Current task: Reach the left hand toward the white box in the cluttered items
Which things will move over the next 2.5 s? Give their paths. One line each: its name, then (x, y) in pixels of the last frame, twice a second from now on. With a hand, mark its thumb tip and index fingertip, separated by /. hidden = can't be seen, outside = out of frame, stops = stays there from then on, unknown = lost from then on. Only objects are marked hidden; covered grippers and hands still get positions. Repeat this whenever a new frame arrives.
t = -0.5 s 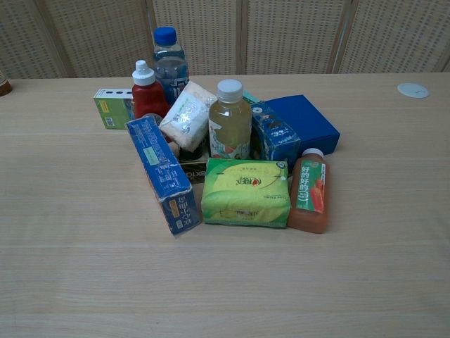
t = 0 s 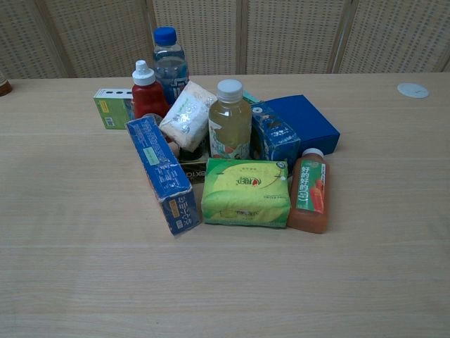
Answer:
long blue biscuit box: (163, 175) (163, 175) (163, 175) (163, 175) (156, 183) (128, 196)
white tissue pack: (188, 116) (188, 116) (188, 116) (188, 116) (180, 128) (172, 135)
five-fingered robot hand: outside (0, 116)/(25, 57) (71, 171)/(140, 106) (122, 187)/(184, 130) (134, 204)/(176, 150) (132, 216)/(157, 182)

